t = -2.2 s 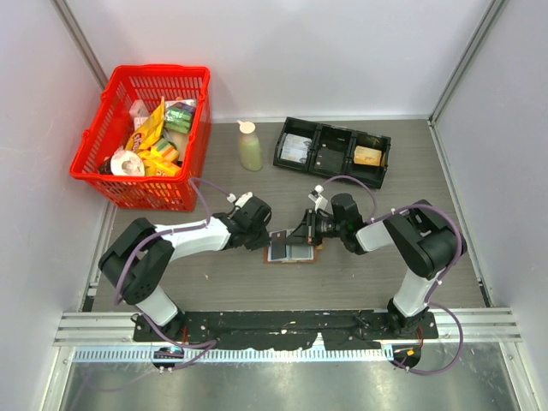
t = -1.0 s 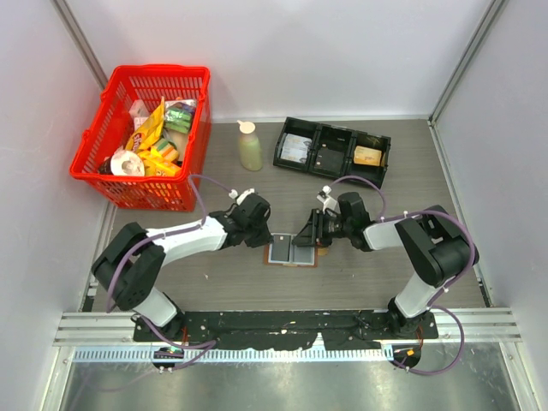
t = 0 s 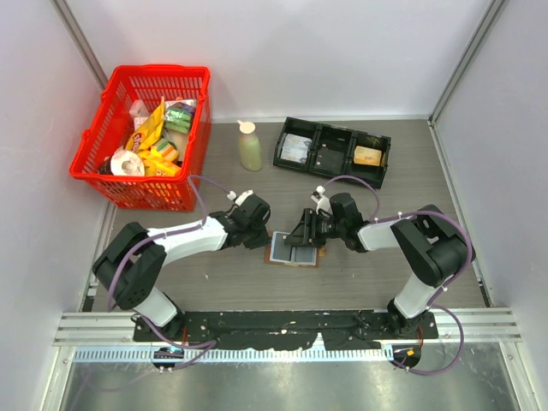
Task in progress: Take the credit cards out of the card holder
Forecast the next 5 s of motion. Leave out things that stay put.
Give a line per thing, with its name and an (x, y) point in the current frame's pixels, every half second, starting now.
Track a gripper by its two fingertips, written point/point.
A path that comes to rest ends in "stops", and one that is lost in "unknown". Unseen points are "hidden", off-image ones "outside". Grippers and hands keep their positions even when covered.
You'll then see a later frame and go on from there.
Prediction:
black credit card: (282, 247) (282, 247) (285, 246) (286, 244) (290, 243) (294, 242) (307, 237) (319, 220) (314, 221) (306, 231) (300, 232)
robot's left gripper: (267, 242)/(269, 242) (272, 244)/(274, 244) (275, 243)/(275, 243) (276, 243)/(276, 243) (277, 243)/(277, 243) (277, 243)/(277, 243) (277, 242)/(277, 242) (265, 227)/(290, 225) (282, 196)/(298, 213) (297, 214)/(298, 231) (295, 231)/(295, 231)
robot's right gripper: (286, 242)/(294, 244) (286, 242)/(294, 244) (286, 241)/(293, 244) (279, 242)/(285, 244) (285, 242)/(288, 244) (294, 242)/(294, 243) (308, 239)/(308, 239) (321, 225)/(321, 225) (317, 220)/(317, 219) (306, 234)/(306, 234) (302, 235)/(303, 234)

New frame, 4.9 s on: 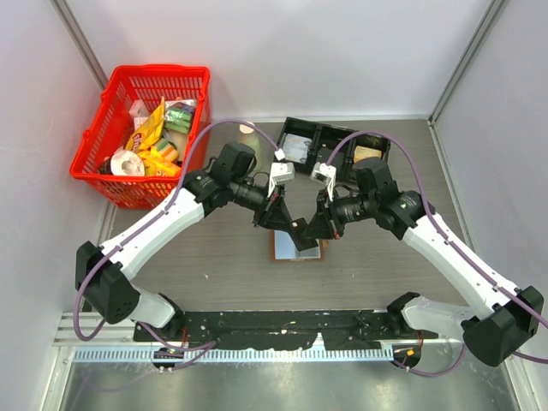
black credit card: (302, 234) (285, 217) (279, 192) (282, 186) (287, 183) (312, 163) (327, 157) (329, 156) stops
robot's left gripper: (295, 230)/(295, 231) (279, 218)/(279, 218) (273, 196)/(273, 196) (276, 189)/(276, 189) (275, 191)/(275, 191) (236, 178)/(260, 180) (187, 187)/(221, 186) (170, 189)/(205, 186) (173, 189)/(207, 187) (198, 196)/(228, 195) (255, 223)/(279, 226)
robot's right gripper: (302, 235)/(303, 234) (293, 220)/(302, 210) (291, 212)/(297, 208) (290, 200)/(293, 197) (293, 194)/(293, 194) (315, 175)/(315, 175) (339, 158)/(339, 158) (330, 160)/(330, 160) (333, 155)/(345, 162) (319, 180)/(336, 182) (305, 225)/(318, 224)

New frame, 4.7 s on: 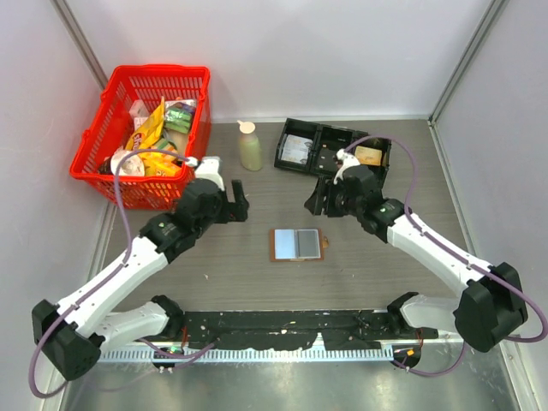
black credit card: (308, 244) (308, 244) (308, 244) (308, 244) (309, 243) (309, 243) (304, 243) (294, 243) (282, 247) stops
robot's left gripper: (220, 203)/(248, 203) (262, 230)/(284, 232) (276, 243)/(289, 243) (276, 250)/(283, 250) (278, 250)/(283, 249) (278, 250)/(283, 249) (278, 250)/(283, 250) (277, 250)/(283, 250) (257, 251)/(267, 248) (263, 240)/(271, 237) (269, 248)/(271, 247)
robot's right gripper: (307, 204)/(323, 204) (304, 234)/(317, 233) (307, 242)/(320, 241) (306, 245)/(318, 244) (307, 241)/(319, 240) (306, 243)/(318, 242) (304, 242)/(313, 242) (291, 242)/(299, 242) (277, 247)/(287, 246) (284, 238)/(292, 239) (283, 238)/(289, 242)

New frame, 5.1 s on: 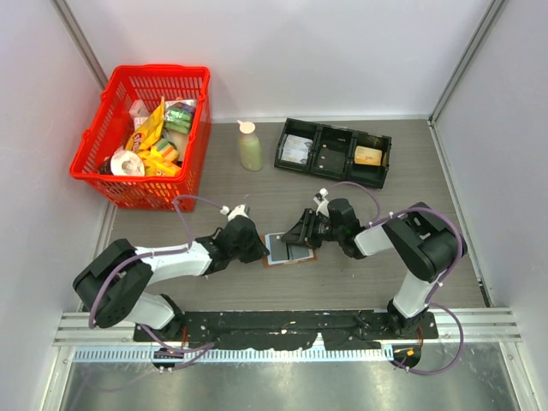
black credit card: (278, 247) (278, 247) (278, 247) (279, 247) (279, 246) (283, 245) (291, 243) (299, 241) (306, 234) (312, 218) (302, 227)
robot's left gripper: (267, 251)/(268, 251) (267, 252)/(268, 252) (263, 244)/(268, 242) (269, 248)/(270, 247) (269, 247)/(270, 246) (269, 247)/(270, 246) (269, 247)/(270, 246) (269, 247)/(270, 246) (259, 245)/(273, 241) (265, 200)/(289, 209) (290, 209)/(298, 226)
robot's right gripper: (283, 239)/(288, 242) (282, 242)/(286, 245) (282, 243)/(286, 246) (281, 244)/(285, 246) (274, 247)/(279, 249) (275, 243)/(279, 246) (283, 241)/(286, 244) (295, 242)/(295, 243) (305, 235)/(306, 235) (312, 217)/(312, 217) (301, 231)/(301, 231)

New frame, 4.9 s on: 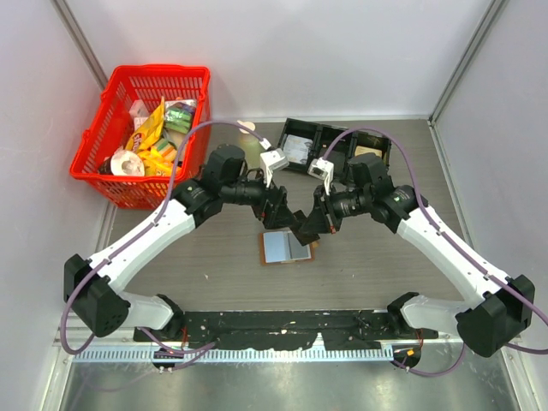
black credit card: (303, 228) (296, 224) (285, 212) (278, 196) (285, 190) (303, 177) (329, 159) stops
robot's left gripper: (288, 204)/(298, 223) (296, 225)/(296, 225) (273, 206)/(273, 206) (271, 193)/(271, 193) (277, 190)/(277, 190) (239, 185)/(259, 182) (193, 190)/(223, 189) (178, 191)/(211, 188) (179, 192)/(212, 189) (194, 195)/(225, 195) (244, 220)/(268, 223)
robot's right gripper: (301, 229)/(301, 229) (300, 235)/(301, 233) (303, 218)/(312, 209) (297, 204)/(301, 202) (295, 196)/(295, 196) (311, 185)/(311, 185) (342, 162)/(343, 162) (339, 165)/(339, 165) (331, 161)/(335, 162) (335, 161)/(349, 165) (295, 219)/(309, 217)

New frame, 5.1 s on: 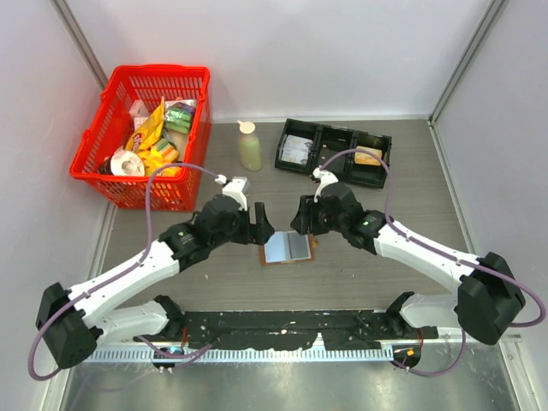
black credit card: (298, 245) (298, 245) (298, 245) (298, 245) (297, 244) (296, 244) (285, 246) (279, 247) stops
robot's left gripper: (249, 226)/(273, 229) (265, 241)/(280, 242) (266, 249)/(277, 250) (268, 250)/(276, 250) (269, 250)/(277, 249) (271, 250)/(278, 249) (259, 251)/(268, 250) (252, 243)/(260, 240) (269, 242)/(276, 241) (270, 249)/(272, 248) (270, 250)/(272, 250)
robot's right gripper: (293, 224)/(306, 222) (298, 244)/(308, 242) (299, 247)/(309, 245) (299, 248)/(309, 246) (297, 247)/(306, 245) (292, 241)/(301, 239) (279, 248)/(286, 246) (275, 251)/(283, 249) (289, 246)/(296, 247) (285, 245)/(290, 247) (284, 248)/(287, 249)

